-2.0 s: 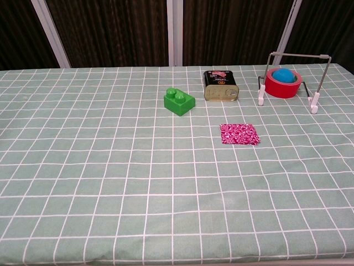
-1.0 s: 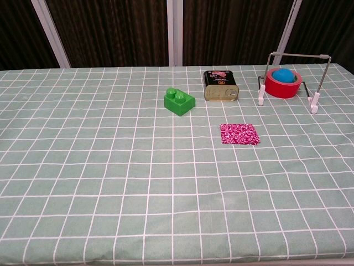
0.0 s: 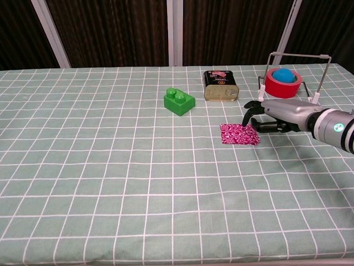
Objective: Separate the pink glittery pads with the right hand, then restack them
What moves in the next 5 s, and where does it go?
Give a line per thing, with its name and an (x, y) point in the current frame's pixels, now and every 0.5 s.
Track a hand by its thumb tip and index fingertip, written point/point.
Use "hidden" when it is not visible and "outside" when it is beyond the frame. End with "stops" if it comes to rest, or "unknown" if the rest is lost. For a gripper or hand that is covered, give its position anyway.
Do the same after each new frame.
pink patterned pad: (240, 134) (240, 134) (245, 141) (259, 159) (259, 159) (263, 165) stops
pink patterned pad: (240, 135) (240, 135) (243, 140) (246, 145) (246, 145) (246, 145) (246, 145) (246, 145) (274, 143) (277, 143) (278, 144)
right robot hand: (253, 119)/(244, 125) (241, 119)/(233, 126) (247, 134)/(238, 138) (269, 144)/(258, 149) (269, 148)/(259, 153) (266, 152)/(255, 157) (243, 142)/(234, 147) (234, 145)/(226, 149) (263, 141)/(254, 145) (261, 141)/(255, 128) (249, 144)/(244, 125)

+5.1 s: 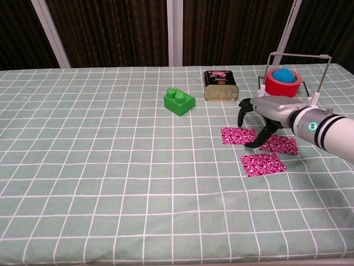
pink patterned pad: (239, 136) (239, 136) (237, 135) (237, 135) (238, 136) (248, 135) (264, 159) (264, 164) stops
right robot hand: (245, 145)/(240, 126) (242, 145)/(237, 126) (239, 145)/(235, 127) (237, 146)/(235, 126) (236, 146)/(236, 127) (247, 145)/(244, 125) (268, 169)/(258, 147) (269, 175)/(258, 152) (267, 175)/(257, 153) (267, 175)/(256, 151) (273, 166)/(261, 139)

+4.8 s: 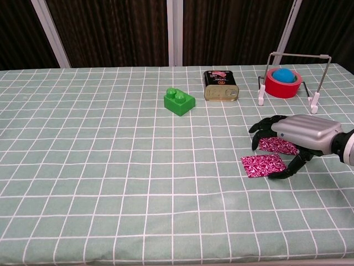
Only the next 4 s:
pink patterned pad: (278, 144) (278, 144) (278, 144) (278, 144) (278, 142) (275, 133) (266, 157) (264, 164) (264, 165)
right robot hand: (269, 176)/(254, 149) (280, 151)/(271, 125) (282, 150)/(276, 124) (282, 156)/(276, 131) (284, 154)/(278, 133) (283, 145)/(275, 124) (276, 167)/(262, 145) (275, 175)/(259, 152) (279, 166)/(259, 138)

